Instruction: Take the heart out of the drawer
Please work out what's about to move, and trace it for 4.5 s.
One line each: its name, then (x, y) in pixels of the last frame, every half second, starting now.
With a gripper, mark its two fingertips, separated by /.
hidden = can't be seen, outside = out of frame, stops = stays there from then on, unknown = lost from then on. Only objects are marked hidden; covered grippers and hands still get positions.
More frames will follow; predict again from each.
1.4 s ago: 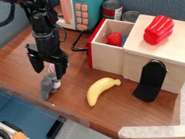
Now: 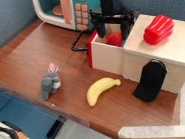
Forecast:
red heart-shaped toy strawberry: (114, 40) (114, 40) (114, 40) (115, 36) (117, 31) (118, 27) (111, 48) (115, 90) (100, 126) hidden
black robot gripper: (102, 37)/(125, 39) (106, 34)/(127, 36) (105, 37)/(126, 39) (107, 34)/(127, 36) (110, 27)/(127, 28) (110, 21)/(126, 22) (104, 41)/(121, 45) (110, 81)/(127, 89) (119, 101)/(131, 108) (121, 91)/(141, 100)

